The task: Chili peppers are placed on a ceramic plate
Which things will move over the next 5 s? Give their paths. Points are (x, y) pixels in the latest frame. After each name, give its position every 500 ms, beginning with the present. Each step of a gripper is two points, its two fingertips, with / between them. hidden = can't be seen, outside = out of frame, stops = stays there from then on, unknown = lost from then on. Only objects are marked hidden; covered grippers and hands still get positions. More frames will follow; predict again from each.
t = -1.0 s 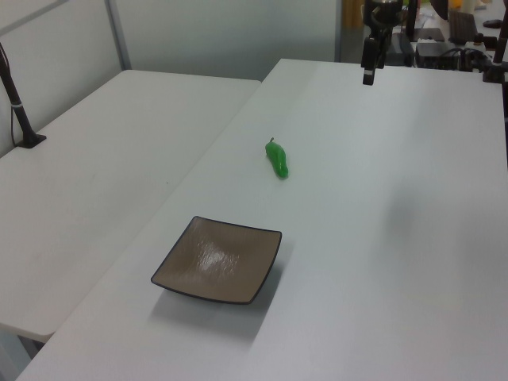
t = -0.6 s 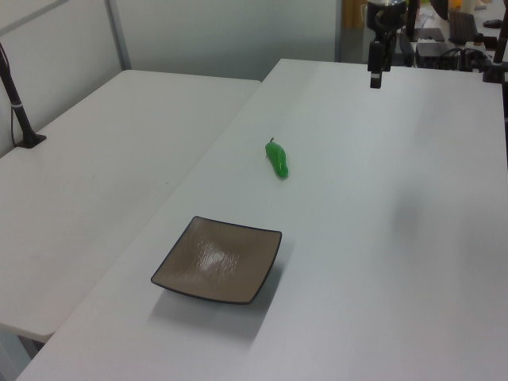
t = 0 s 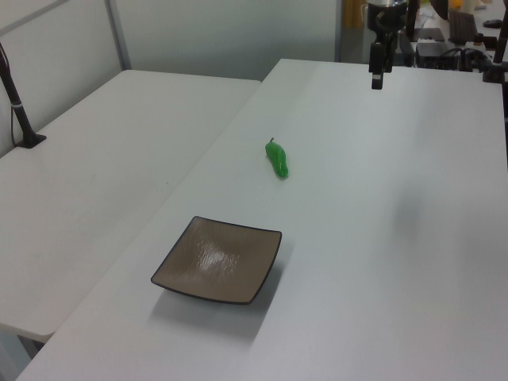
green chili pepper: (277, 159) (277, 159) (277, 159) (277, 159) (277, 159) (277, 159) (277, 159) (277, 159) (276, 159) (274, 155) (271, 139)
gripper: (387, 73)/(377, 89) (387, 73)/(377, 89) (381, 72)/(366, 87) (362, 74)/(342, 86) (336, 95)/(311, 101) (308, 123)/(279, 124) (294, 142)/(265, 142) (292, 155)/(264, 156) (283, 161)/(270, 162) (279, 158)/(269, 159) (276, 141)/(265, 142)

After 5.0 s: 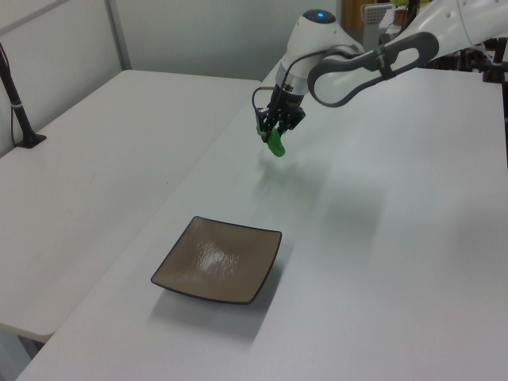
green chili pepper: (271, 138) (273, 142) (260, 177) (237, 206) (217, 242) (207, 270) (211, 269) stops
gripper: (276, 141)/(265, 142) (280, 145)/(268, 147) (267, 178)/(255, 181) (238, 207)/(226, 209) (219, 239)/(207, 240) (225, 236)/(197, 236) (234, 221)/(205, 223) (273, 203)/(248, 217) (317, 165)/(304, 188) (348, 130)/(339, 153) (368, 103)/(357, 123)

